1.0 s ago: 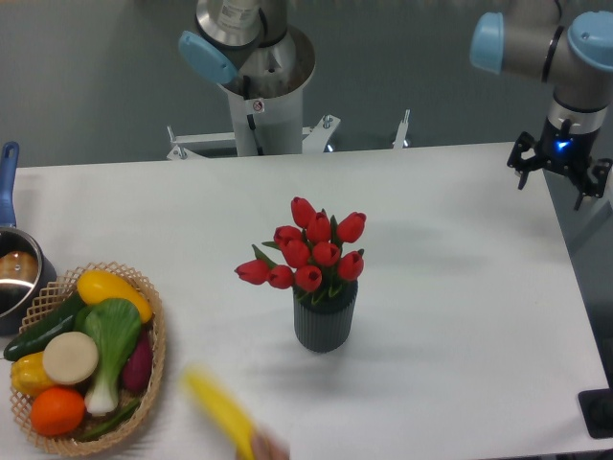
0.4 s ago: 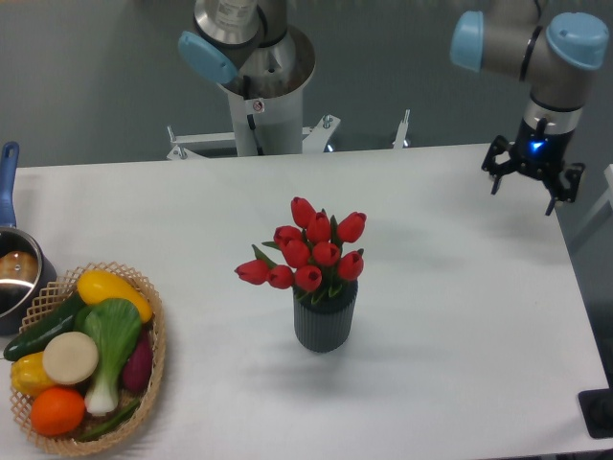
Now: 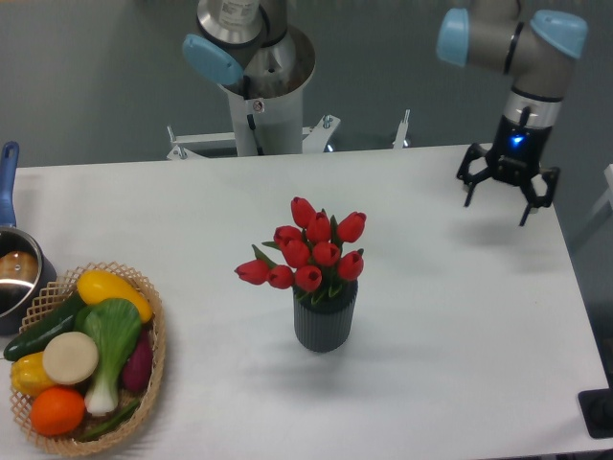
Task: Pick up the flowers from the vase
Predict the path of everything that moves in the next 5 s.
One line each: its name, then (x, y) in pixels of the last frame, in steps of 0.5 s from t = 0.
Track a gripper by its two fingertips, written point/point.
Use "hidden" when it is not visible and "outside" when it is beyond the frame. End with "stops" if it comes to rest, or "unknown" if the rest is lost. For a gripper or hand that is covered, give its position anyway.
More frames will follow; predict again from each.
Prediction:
red tulip bouquet: (310, 254) (310, 254) (310, 254) (310, 254) (310, 254) (303, 256) (308, 261) (319, 240) (345, 233) (370, 232) (412, 213)
gripper: (522, 220)/(470, 203) (475, 244)/(422, 223) (422, 263)/(372, 236) (392, 260)/(340, 228) (349, 273)/(301, 236) (328, 274)/(294, 247) (316, 258)/(316, 258) (317, 234)/(317, 234) (343, 228)/(343, 228) (354, 233)/(354, 233) (372, 219)/(372, 219)

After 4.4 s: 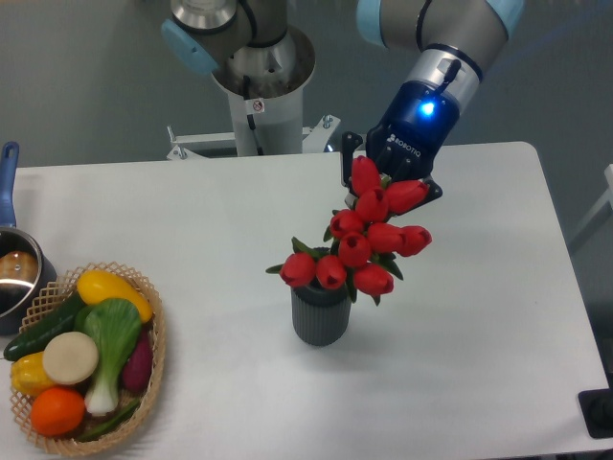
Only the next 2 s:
red tulip bouquet: (360, 236) (403, 217) (446, 198) (504, 192) (546, 198)
gripper: (352, 230)/(352, 230) (363, 223)/(363, 223) (402, 205)/(402, 205) (480, 184)/(480, 184) (546, 184)/(546, 184)

